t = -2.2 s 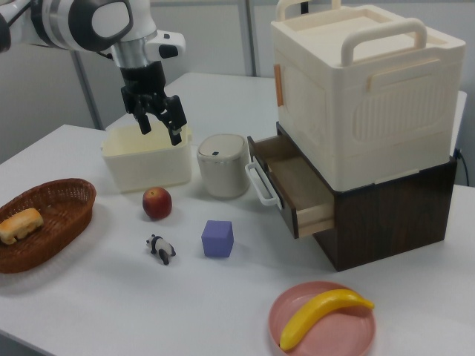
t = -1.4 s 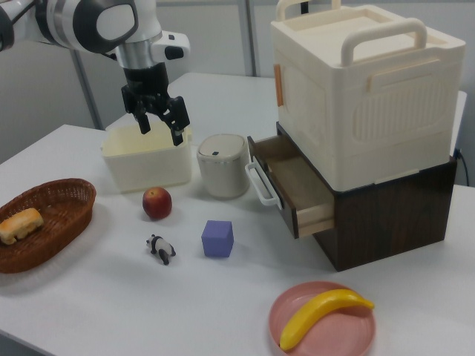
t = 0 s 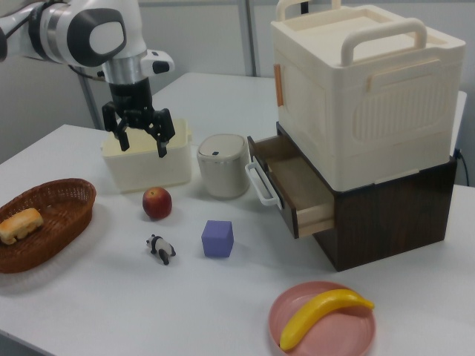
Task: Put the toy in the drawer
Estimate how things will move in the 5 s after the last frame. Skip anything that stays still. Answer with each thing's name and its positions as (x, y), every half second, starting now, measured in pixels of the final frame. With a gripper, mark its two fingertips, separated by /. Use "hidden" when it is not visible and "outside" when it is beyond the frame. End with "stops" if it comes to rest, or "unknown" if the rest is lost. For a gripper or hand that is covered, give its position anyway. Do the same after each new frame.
panda toy: (161, 248) (161, 248) (161, 248) (161, 248) (161, 248) (161, 248) (164, 235) (171, 206) (178, 177) (195, 157) (217, 142)
gripper: (162, 155)/(128, 150) (164, 175)/(125, 179) (180, 207)/(143, 219) (178, 223)/(145, 239) (177, 227)/(144, 243) (174, 234)/(141, 249) (167, 245)/(152, 252) (172, 228)/(157, 234) (187, 178)/(172, 181) (203, 147)/(188, 147) (230, 138)/(215, 137)

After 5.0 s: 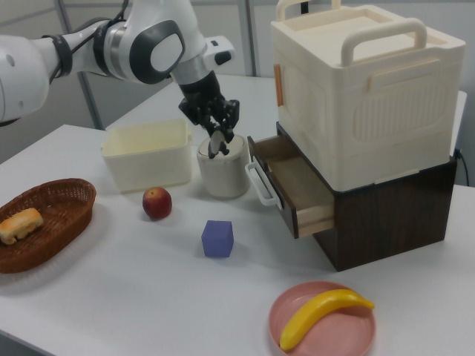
panda toy: (217, 142) (242, 140) (267, 138) (279, 141) (283, 149) (287, 156) (291, 163) (294, 171) (290, 176) (285, 180) (282, 181)
gripper: (231, 138)/(216, 137) (265, 131)/(251, 129) (284, 131)/(270, 129) (294, 137)/(279, 136) (298, 144)/(283, 144) (298, 148)/(284, 150) (298, 154)/(284, 156) (299, 154)/(276, 159) (300, 153)/(268, 160) (287, 151)/(258, 156) (256, 153)/(255, 153)

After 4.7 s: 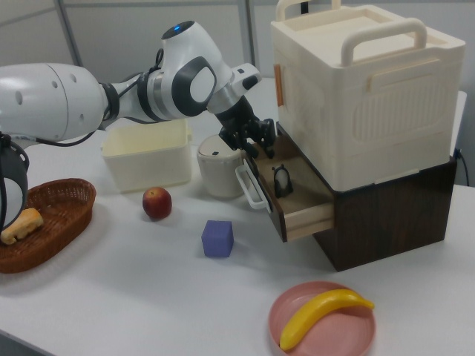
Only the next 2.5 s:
gripper: (272, 156)/(257, 157) (250, 142)/(249, 142) (208, 151)/(203, 150) (188, 150)/(158, 144) (181, 133)/(150, 127) (181, 136)/(151, 129)

